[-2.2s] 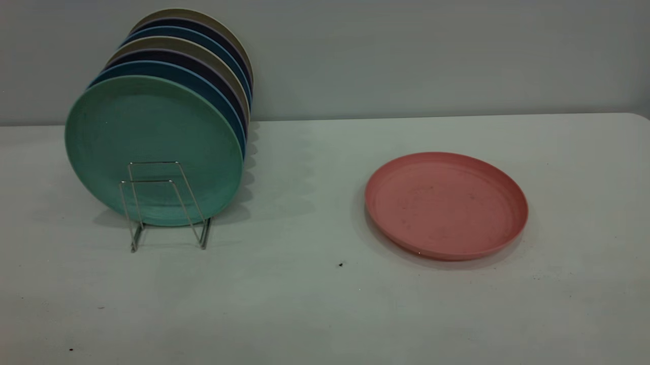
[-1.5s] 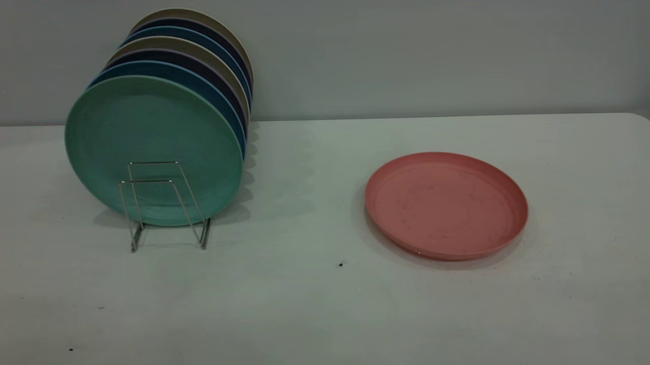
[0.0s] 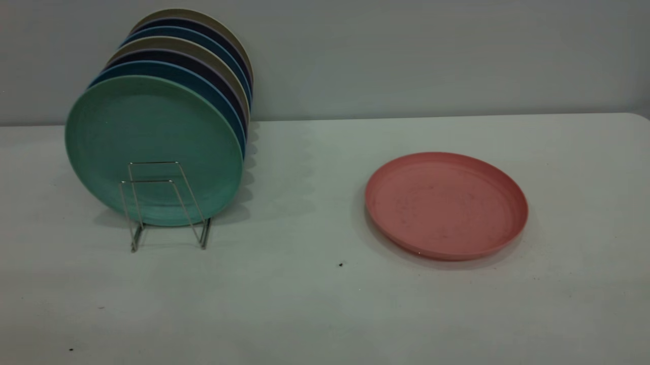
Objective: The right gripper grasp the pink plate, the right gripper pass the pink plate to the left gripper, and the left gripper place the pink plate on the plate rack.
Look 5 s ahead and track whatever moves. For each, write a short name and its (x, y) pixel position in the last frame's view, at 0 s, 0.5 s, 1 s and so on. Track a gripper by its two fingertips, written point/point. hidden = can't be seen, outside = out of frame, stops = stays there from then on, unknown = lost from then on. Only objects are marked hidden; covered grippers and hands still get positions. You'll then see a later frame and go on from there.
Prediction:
pink plate: (447, 205) (447, 205) (447, 205) (447, 205) (447, 205) (447, 205) (447, 205) (447, 205) (447, 205) (445, 196) (445, 184)
robot's right gripper: outside outside outside (566, 170)/(599, 176) (531, 180)/(558, 187) (521, 187)/(545, 196) (516, 201)/(539, 210) (508, 201)/(531, 209) (510, 203)/(530, 211) (518, 208)/(518, 208) (524, 179)/(525, 180)

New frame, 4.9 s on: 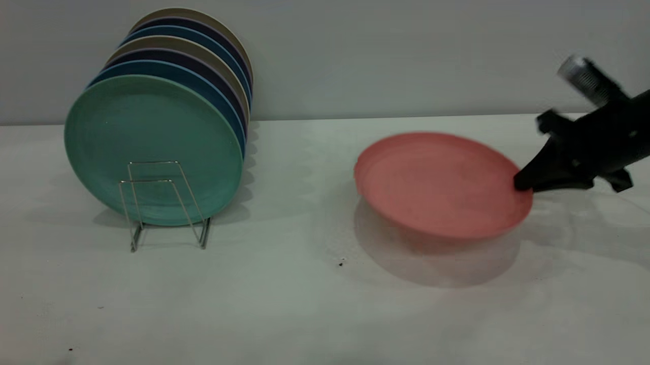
pink plate: (444, 186) (447, 177) (404, 179) (360, 179) (317, 196) (261, 197) (250, 196) (204, 176) (150, 152) (96, 128) (86, 103)
robot's left gripper: outside outside/(18, 55) (105, 129)/(128, 106) (168, 161)/(186, 139) (186, 179)/(202, 157) (188, 177)/(203, 156) (190, 175)/(196, 166) (171, 190)/(175, 189) (129, 123)/(131, 128) (79, 71)/(78, 78) (74, 29)/(73, 37)
robot's right gripper: (519, 187)/(519, 187) (524, 177)/(524, 178) (477, 175)/(477, 175) (444, 169)/(445, 170) (400, 179)/(401, 180) (349, 177)/(350, 177) (344, 168)/(351, 174) (439, 113)/(453, 145) (486, 134)/(496, 157) (493, 157)/(505, 177) (495, 162)/(509, 181)

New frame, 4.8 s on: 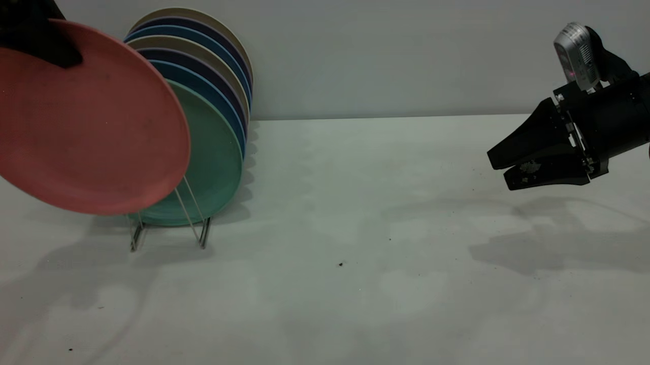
pink plate: (83, 117) (91, 83) (100, 69) (109, 87) (120, 116) (127, 142) (133, 161) (144, 161) stops
robot's left gripper: (77, 48)/(76, 55) (85, 12)/(84, 20) outside/(93, 6) (105, 18)/(104, 26) (120, 52)/(119, 59) (128, 81)/(127, 88) (130, 84)/(128, 100) (114, 15)/(120, 61) outside outside outside
robot's right gripper: (495, 161)/(508, 181) (495, 162)/(509, 182) (495, 162)/(509, 182) (495, 163)/(510, 182) (499, 170)/(513, 188) (500, 172)/(514, 191) (499, 172)/(515, 191) (500, 173)/(516, 191) (517, 203)/(538, 221) (627, 210)/outside outside

